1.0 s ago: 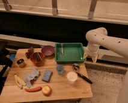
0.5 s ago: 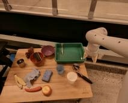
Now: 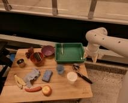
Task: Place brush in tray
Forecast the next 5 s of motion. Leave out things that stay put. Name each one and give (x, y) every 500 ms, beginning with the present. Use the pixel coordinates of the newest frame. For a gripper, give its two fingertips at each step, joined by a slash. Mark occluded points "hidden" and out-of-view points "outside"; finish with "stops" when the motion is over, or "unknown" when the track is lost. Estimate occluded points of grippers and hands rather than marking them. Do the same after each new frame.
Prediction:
robot's right gripper: (85, 58)/(97, 63) (85, 58)/(97, 63) (85, 58)/(97, 63) (82, 59)/(94, 62) (74, 60)/(86, 60) (74, 60)/(86, 60) (78, 63)/(89, 64) (78, 64)/(89, 66) (77, 66)/(88, 68) (76, 68)/(87, 70) (74, 71)/(84, 71)

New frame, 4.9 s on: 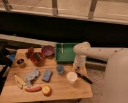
black-handled brush: (82, 75) (82, 75) (82, 75) (83, 75) (84, 74) (85, 70) (86, 66) (81, 61) (75, 56) (71, 53) (71, 51)
robot's right gripper: (74, 71)/(84, 71) (75, 71)/(85, 71) (75, 73)/(85, 72) (78, 73)/(83, 73) (80, 73)/(81, 73) (82, 70)/(82, 70) (84, 64)/(85, 64) (79, 59)/(80, 59) (71, 52)/(72, 52) (70, 51)/(71, 51) (69, 49)/(70, 49)

